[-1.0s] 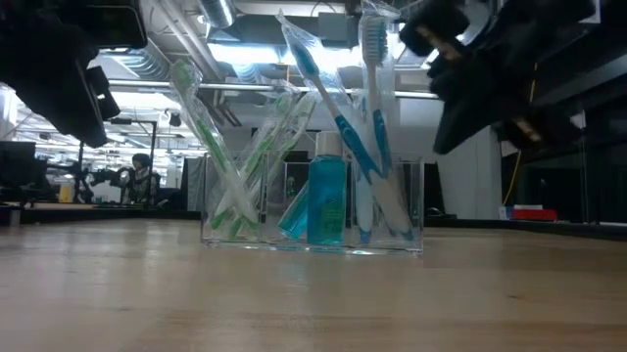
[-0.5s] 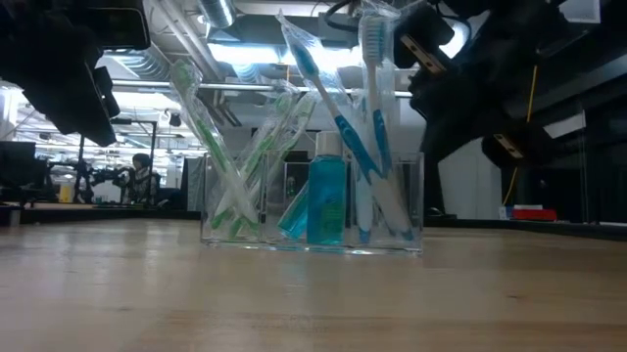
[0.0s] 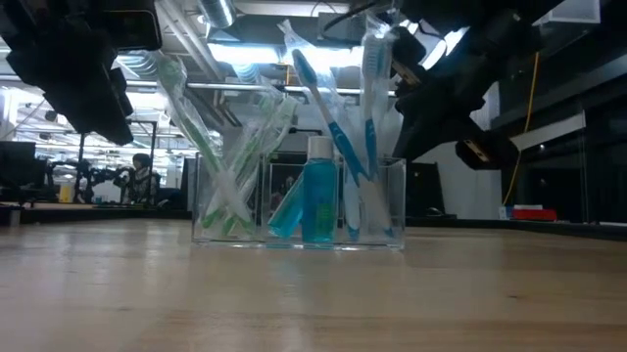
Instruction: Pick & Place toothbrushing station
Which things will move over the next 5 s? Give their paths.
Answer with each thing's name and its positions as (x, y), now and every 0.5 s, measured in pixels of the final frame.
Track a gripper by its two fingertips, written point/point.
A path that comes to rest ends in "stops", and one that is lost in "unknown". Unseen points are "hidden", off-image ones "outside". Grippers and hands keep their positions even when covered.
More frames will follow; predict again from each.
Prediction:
robot's left gripper: (123, 137)/(123, 137) (141, 144)/(141, 144) (173, 153)/(173, 153) (190, 163)/(190, 163) (211, 159)/(211, 159) (223, 157)/(223, 157) (219, 103)/(219, 103) (181, 4)/(181, 3) (166, 0)/(166, 0) (159, 38)/(159, 38) (161, 64)/(161, 64)
robot's right gripper: (394, 167)/(394, 167) (406, 171)/(406, 171) (406, 149)/(406, 149) (419, 135)/(419, 135) (419, 133)/(419, 133) (415, 129)/(415, 129) (456, 66)/(456, 66) (480, 5)/(480, 5) outside outside outside

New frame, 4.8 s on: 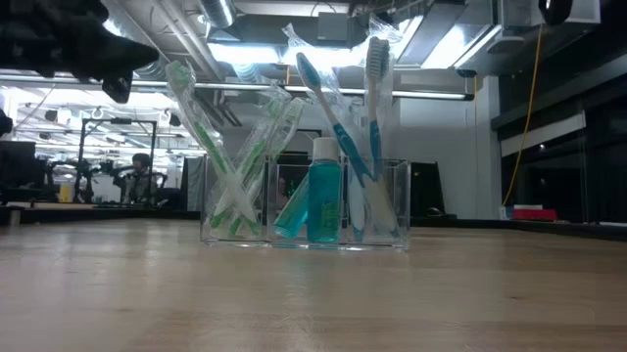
robot's left gripper: (157, 52)/(157, 52) (162, 79)/(162, 78) (164, 94)/(163, 93) stops
robot's right gripper: outside outside outside outside (535, 1)/(535, 1) (554, 13)/(554, 13) (567, 45)/(567, 45) (524, 77)/(523, 77) (517, 70)/(516, 71) stops

